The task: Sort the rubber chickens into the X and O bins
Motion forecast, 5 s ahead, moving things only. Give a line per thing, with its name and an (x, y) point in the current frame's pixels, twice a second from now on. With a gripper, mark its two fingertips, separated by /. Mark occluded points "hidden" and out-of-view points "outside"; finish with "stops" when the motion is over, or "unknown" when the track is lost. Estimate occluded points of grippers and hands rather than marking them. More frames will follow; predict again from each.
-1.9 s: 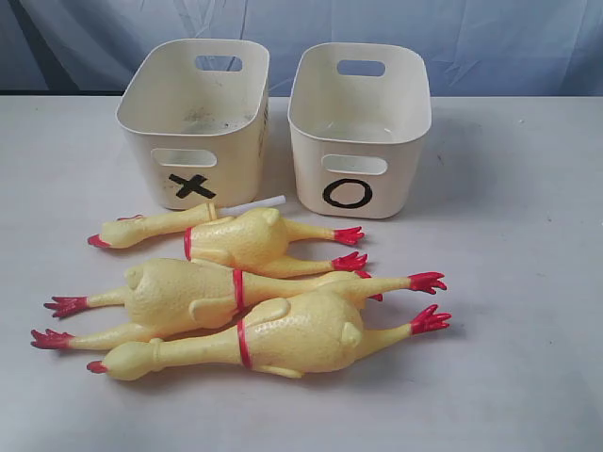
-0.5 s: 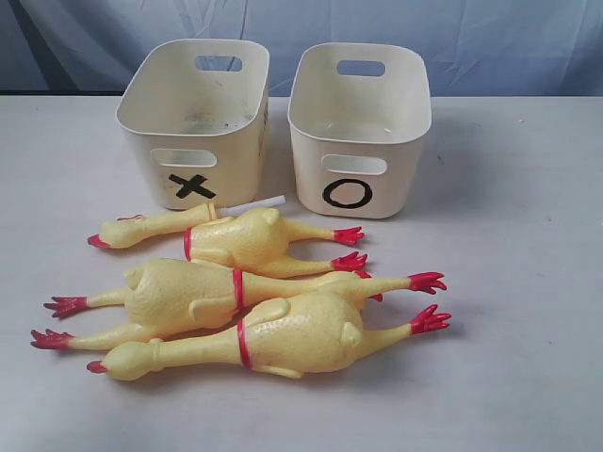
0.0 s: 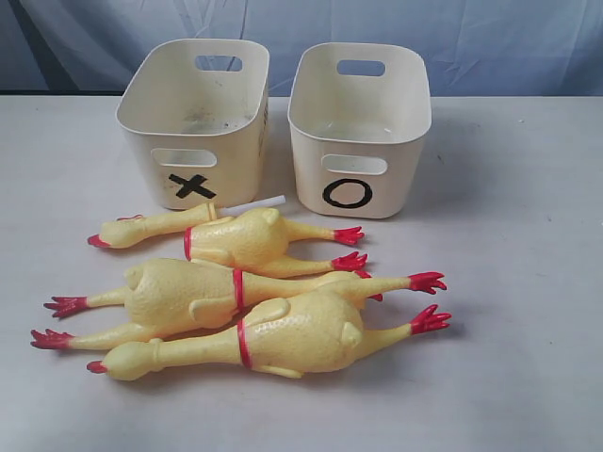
yellow rubber chicken: (279, 335) (279, 335) (279, 335) (281, 339) (273, 328) (217, 264) hidden (352, 19) (352, 58) (376, 48) (349, 99)
cream bin marked O: (359, 130) (359, 130) (359, 130) (359, 130) (359, 130) (359, 130) (359, 130) (359, 130) (359, 130) (367, 143) (367, 141)
robot's right gripper: outside (553, 74)/(553, 74) (361, 303)/(378, 198) (319, 388)/(301, 285) (345, 398)/(329, 326) (217, 241)/(207, 135) outside outside (313, 55)/(362, 37) (336, 18)/outside (315, 74)/(387, 38)

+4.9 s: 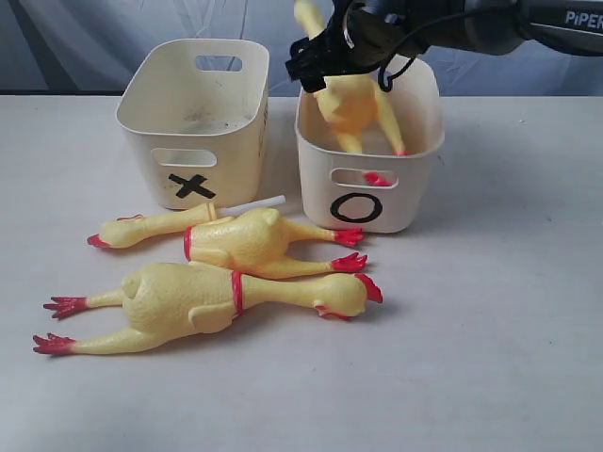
yellow rubber chicken: (349, 99) (350, 102) (351, 104) (351, 104) (351, 104) (351, 104) (351, 104) (355, 105) (353, 109) (359, 110) (362, 109)
yellow rubber chicken: (200, 301) (200, 301) (200, 301) (200, 301) (204, 303) (192, 227) (223, 110) (289, 40) (331, 62) (334, 86) (330, 89)
robot's right gripper: (313, 70)/(381, 38) (296, 104)/(359, 53) (173, 322)/(179, 232) (165, 358)/(164, 272) (171, 333)/(169, 290) (186, 302)/(184, 265) (115, 97)/(132, 43) outside (322, 29)/(351, 15) (315, 31)/(378, 7) (249, 289)/(252, 220)

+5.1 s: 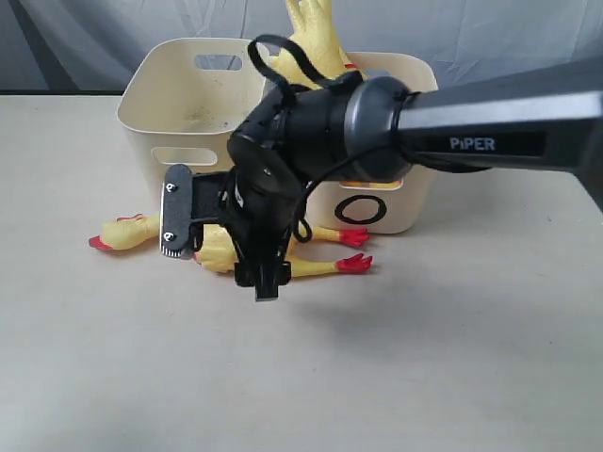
headless rubber chicken body: (264, 244) (276, 248) (133, 231) (125, 179) (208, 104) hidden (204, 129) hidden hidden (204, 129) (204, 129)
rubber chicken head and neck with white tube: (170, 224) (170, 224) (170, 224) (170, 224) (170, 224) (170, 224) (170, 224) (170, 224) (170, 224) (164, 210) (158, 119)
robot's right gripper: (255, 280)/(251, 213) (275, 285)/(264, 233) (171, 301)/(169, 256) outside outside (133, 233)/(133, 138) (139, 269)/(109, 188) (149, 246)/(137, 167) (149, 271)/(141, 200) (148, 267)/(148, 253) (47, 71)/(54, 53)

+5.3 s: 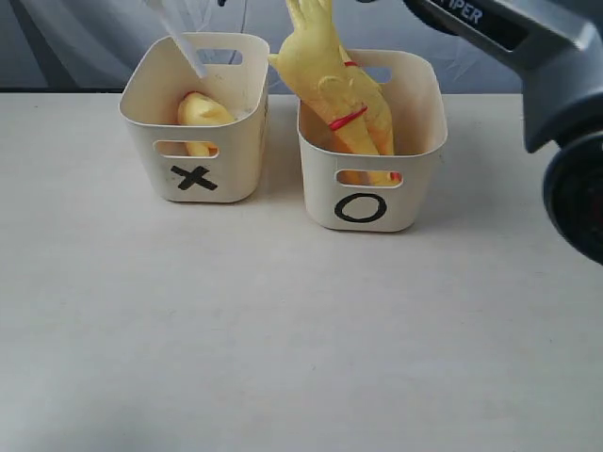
rubber chicken head and neck with white tube: (165, 14) (177, 89) (179, 105) stops
robot's right gripper: outside outside (178, 56)/(189, 47) (193, 103)/(196, 103) (205, 124)/(207, 123) (441, 165)/(443, 161) outside outside outside stops

